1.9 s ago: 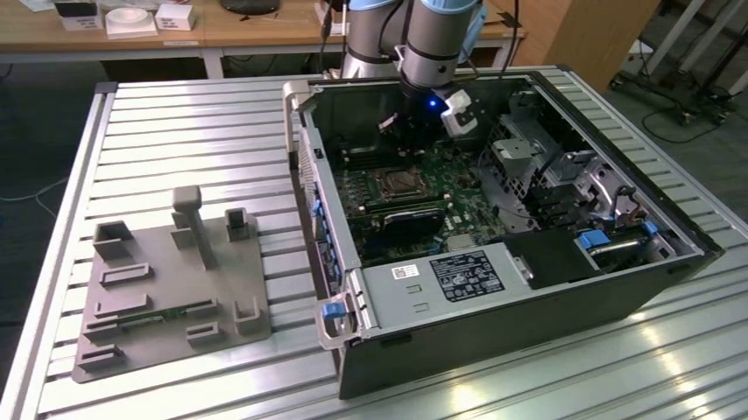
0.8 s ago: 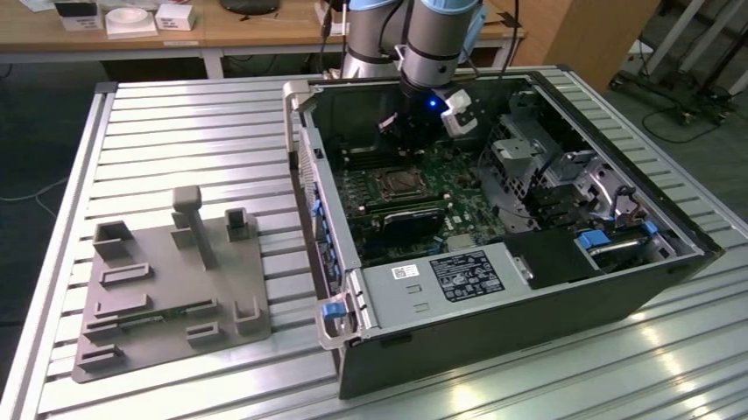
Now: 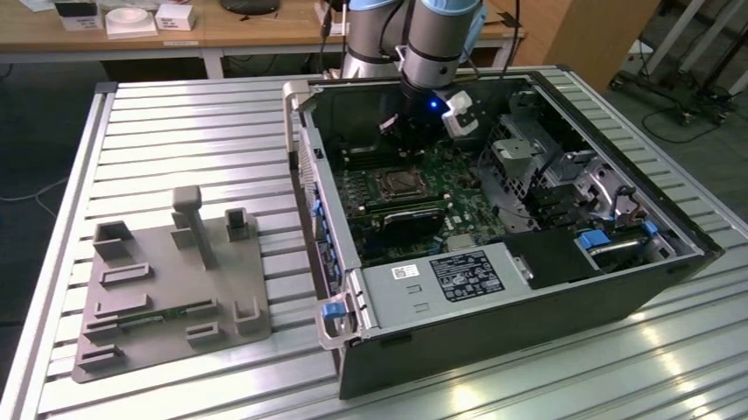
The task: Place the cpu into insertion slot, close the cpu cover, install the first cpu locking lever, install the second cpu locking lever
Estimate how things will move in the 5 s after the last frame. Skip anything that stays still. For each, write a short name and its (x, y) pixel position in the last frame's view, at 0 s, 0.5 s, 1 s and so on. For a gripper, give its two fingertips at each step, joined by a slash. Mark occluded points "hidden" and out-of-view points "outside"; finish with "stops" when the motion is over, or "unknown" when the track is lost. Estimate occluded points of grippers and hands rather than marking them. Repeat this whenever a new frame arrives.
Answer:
gripper: (405, 165)/(405, 165) (407, 167)/(407, 168) (408, 169)/(408, 169) (408, 168)/(408, 168) (410, 162)/(410, 162) (411, 160)/(411, 160) (413, 162)/(413, 162) (415, 167)/(415, 167) (417, 170)/(416, 170) stops

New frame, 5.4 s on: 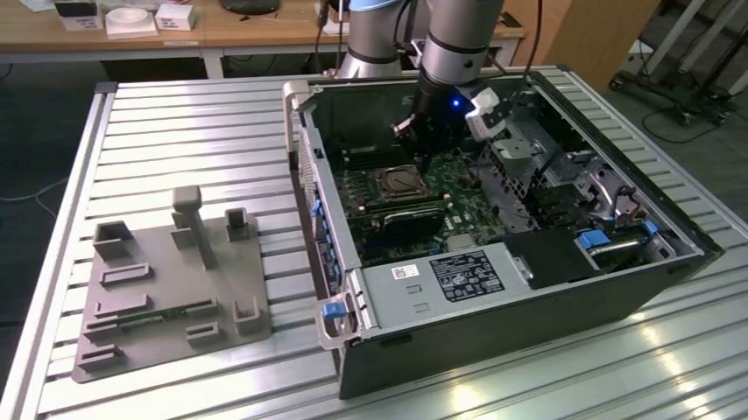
metal CPU locking lever: (423, 183) (423, 183) (419, 183) (415, 184) (413, 184) (411, 185) (410, 186) (409, 187) (408, 188) stops
gripper: (420, 171)/(420, 171) (422, 176)/(422, 176) (418, 181)/(417, 181) (408, 184)/(408, 184) (405, 184)/(405, 184) (404, 183)/(404, 183) (402, 183)/(402, 183) (397, 184)/(397, 185) (395, 187)/(395, 187) (391, 191)/(391, 191) (389, 195)/(389, 195)

